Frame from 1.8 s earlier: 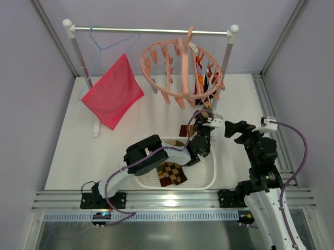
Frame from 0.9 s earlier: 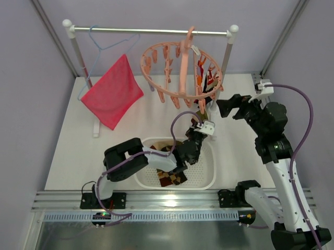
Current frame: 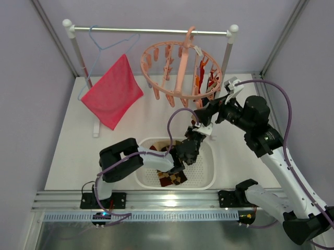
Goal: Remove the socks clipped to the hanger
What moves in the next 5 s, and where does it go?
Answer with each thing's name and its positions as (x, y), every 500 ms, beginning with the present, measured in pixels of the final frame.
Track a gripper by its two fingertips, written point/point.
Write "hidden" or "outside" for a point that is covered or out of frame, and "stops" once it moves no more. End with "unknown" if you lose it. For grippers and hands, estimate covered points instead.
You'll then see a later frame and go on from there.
tan striped sock: (188, 134) (187, 134) (187, 134) (179, 142) (174, 141) (167, 149) (159, 159) stops
navy sock with cream and red cuff: (209, 86) (209, 86) (210, 88) (210, 89) (206, 81) (203, 80) stops
red patterned sock: (201, 77) (201, 77) (202, 79) (201, 78) (197, 71) stops
robot's left gripper: (199, 119)/(199, 119) (198, 120)/(199, 120) (199, 120)/(199, 120) (194, 125)/(194, 125) (189, 129)/(189, 129) (173, 139)/(174, 139) (164, 156)/(164, 156) (156, 153)/(174, 161) (146, 144)/(165, 149) (147, 138)/(166, 143) (177, 126)/(194, 136)
robot's right gripper: (195, 111)/(210, 102) (192, 108)/(205, 100) (197, 103)/(198, 102) (198, 100)/(199, 99) (194, 105)/(207, 99) (198, 114)/(212, 109) (200, 125)/(214, 122) (205, 125)/(220, 124) (205, 125)/(219, 124) (201, 109)/(214, 108) (211, 109)/(226, 110)

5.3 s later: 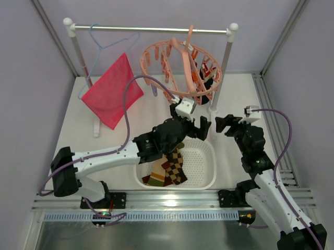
pink round clip hanger: (181, 68) (181, 67) (181, 67) (181, 67) (181, 65) (180, 68) (175, 66) (169, 63) (166, 62) (166, 62) (169, 63)
navy sock with cream and red cuff: (207, 86) (207, 86) (207, 86) (207, 86) (206, 86) (207, 102) (199, 109) (193, 104) (192, 103) (192, 104) (193, 107)
navy sock with cream and red cuff: (202, 80) (202, 80) (202, 80) (203, 80) (205, 80) (209, 95) (207, 103) (201, 99) (199, 97) (202, 97) (204, 98)
red patterned sock: (195, 70) (195, 70) (195, 70) (195, 69) (196, 69) (206, 80) (211, 89) (203, 87) (200, 85) (202, 85) (204, 85)
robot's left gripper: (191, 114)/(210, 122) (190, 107)/(211, 113) (186, 101)/(207, 103) (194, 95)/(203, 96) (193, 96)/(195, 96) (167, 91)/(170, 91) (146, 84)/(148, 83) (137, 84)/(139, 83) (138, 84)/(140, 84) (137, 85)/(140, 84) (135, 86)/(143, 85)
robot's right gripper: (217, 117)/(232, 118) (220, 121)/(235, 122) (219, 122)/(234, 122) (218, 122)/(233, 122) (218, 122)/(233, 122) (216, 123)/(231, 122) (215, 124)/(230, 122) (215, 125)/(229, 123) (206, 123)/(219, 119) (194, 109)/(205, 103) (190, 101)/(191, 100)

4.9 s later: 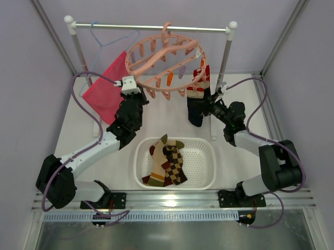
pink round clip hanger: (165, 62) (178, 65) (176, 66) (177, 66) (180, 65) stops
navy sock with cream and red cuff: (195, 106) (187, 109) (185, 114) (176, 118) (169, 119) (168, 120) (167, 120) (166, 119) (160, 119) stops
navy sock with cream and red cuff: (204, 97) (205, 102) (206, 113) (195, 111) (194, 111) stops
red patterned sock: (202, 84) (207, 88) (208, 95) (207, 103) (205, 105) (204, 105) (205, 105) (206, 105) (205, 107) stops
robot's left gripper: (138, 85)/(140, 85) (128, 94)/(148, 90) (152, 115)/(172, 120) (143, 125)/(162, 131) (156, 131)/(174, 140) (158, 127)/(178, 133) (166, 127)/(167, 127) (160, 129)/(160, 129) (154, 128)/(154, 128) (156, 132)/(156, 132) (154, 131)/(155, 132)
robot's right gripper: (190, 102)/(195, 98) (184, 103)/(184, 103) (179, 111)/(179, 111) (170, 119)/(171, 118) (164, 113)/(164, 113) (162, 116)/(163, 115) (164, 116)/(165, 116) (163, 123)/(176, 116) (181, 123)/(196, 117) (166, 109)/(182, 103) (165, 104)/(180, 99)

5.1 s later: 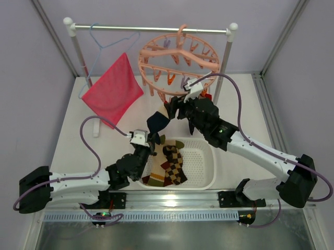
navy sock with cream and red cuff: (159, 121) (158, 125) (158, 138) (161, 143) (181, 156) (194, 169) (197, 174) stops
navy sock with cream and red cuff: (192, 113) (188, 112) (190, 114) (197, 112) (199, 114) (204, 107) (205, 106) (208, 103) (208, 104) (206, 107) (184, 118)
red patterned sock: (204, 109) (200, 111) (201, 111) (208, 105) (210, 102) (213, 97) (212, 94) (211, 91) (212, 92) (214, 94) (207, 102)
robot's left gripper: (154, 132)/(155, 132) (155, 132)/(155, 132) (153, 133)/(153, 133) (155, 140)/(155, 140) (182, 154)/(183, 154) (193, 162)/(196, 166) (173, 142)/(189, 153) (151, 141)/(168, 148) (145, 141)/(162, 147) (141, 141)/(158, 145) (140, 140)/(157, 145)
robot's right gripper: (165, 104)/(179, 99) (168, 99)/(170, 98) (166, 100)/(173, 97) (174, 116)/(189, 111) (209, 121)/(225, 121) (223, 122)/(240, 125) (216, 121)/(233, 123) (209, 101)/(226, 100) (206, 101)/(211, 100) (204, 105)/(204, 105) (180, 118)/(180, 118)

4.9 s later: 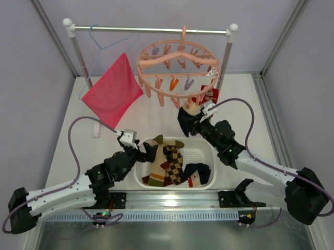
navy sock with cream and red cuff: (187, 117) (167, 120) (163, 119) (161, 120) (162, 122) (163, 123) (160, 121) (158, 120) stops
red patterned sock: (209, 101) (191, 113) (179, 116) (180, 117) (182, 118) (182, 118) (183, 118) (182, 116) (181, 116) stops
robot's left gripper: (140, 140)/(157, 145) (143, 142)/(159, 148) (149, 139)/(166, 144) (152, 134)/(170, 139) (154, 131)/(172, 136) (163, 131)/(164, 131) (162, 131)/(162, 131) (159, 132)/(159, 132) (157, 136)/(157, 136) stops
robot's right gripper: (183, 117)/(183, 117) (164, 121)/(164, 121) (161, 117)/(161, 117) (158, 121)/(159, 120) (158, 123)/(159, 123) (160, 122)/(160, 122) (161, 123)/(161, 123) (162, 127)/(177, 120) (160, 121)/(176, 114) (155, 104)/(173, 96) (153, 103)/(171, 95)

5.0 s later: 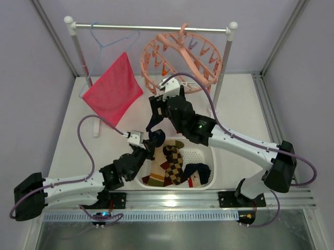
navy sock with cream and red cuff: (156, 120) (156, 120) (156, 125) (155, 134) (156, 145) (174, 159) (191, 167) (181, 156) (177, 155) stops
red patterned sock: (180, 115) (178, 114) (181, 115) (187, 116) (193, 116) (201, 111) (207, 107) (209, 101) (209, 103) stops
robot's left gripper: (156, 138)/(156, 138) (156, 139)/(156, 139) (156, 139)/(156, 139) (155, 140)/(155, 140) (155, 143)/(155, 143) (176, 159)/(176, 159) (195, 166)/(195, 166) (180, 149)/(193, 161) (151, 141)/(168, 147) (134, 142)/(152, 143) (131, 142)/(148, 142)
robot's right gripper: (153, 103)/(171, 95) (157, 99)/(171, 95) (163, 96)/(165, 96) (162, 98)/(168, 96) (177, 116)/(193, 112) (215, 121)/(232, 124) (222, 124)/(238, 129) (221, 123)/(237, 128) (217, 123)/(233, 125) (214, 104)/(230, 103) (206, 102)/(219, 100)

